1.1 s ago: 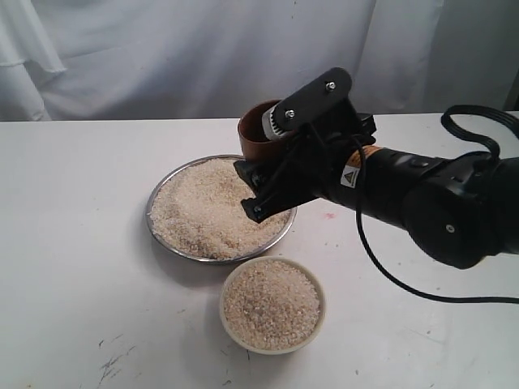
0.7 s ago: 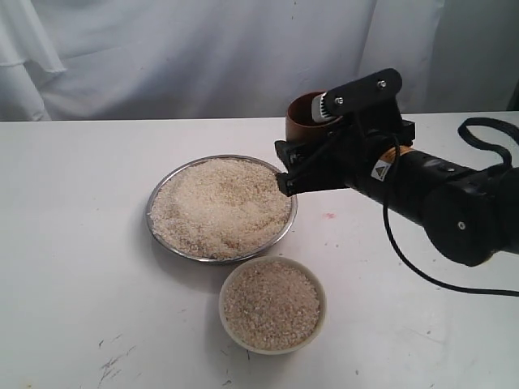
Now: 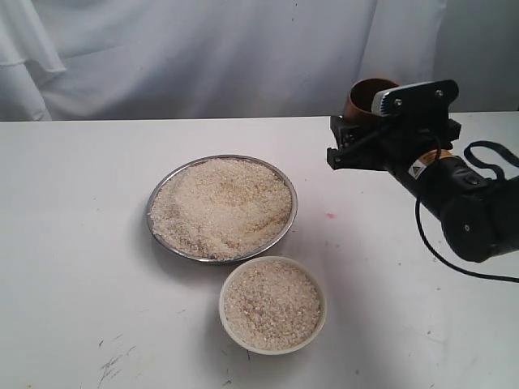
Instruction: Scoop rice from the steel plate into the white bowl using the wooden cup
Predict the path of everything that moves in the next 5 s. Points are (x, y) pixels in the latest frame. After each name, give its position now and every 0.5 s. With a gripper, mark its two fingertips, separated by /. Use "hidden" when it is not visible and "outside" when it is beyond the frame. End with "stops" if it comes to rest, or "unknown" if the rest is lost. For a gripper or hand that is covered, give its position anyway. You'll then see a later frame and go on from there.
brown wooden cup: (371, 111) (354, 142) (347, 179) (337, 204) stops
robot's right gripper: (338, 123)/(388, 110) (319, 165)/(358, 141) (316, 202)/(347, 176) (311, 224)/(337, 195) (310, 221)/(341, 196) (310, 208)/(345, 185) (314, 143)/(357, 123) (379, 59)/(379, 59) (417, 40)/(417, 40) outside outside

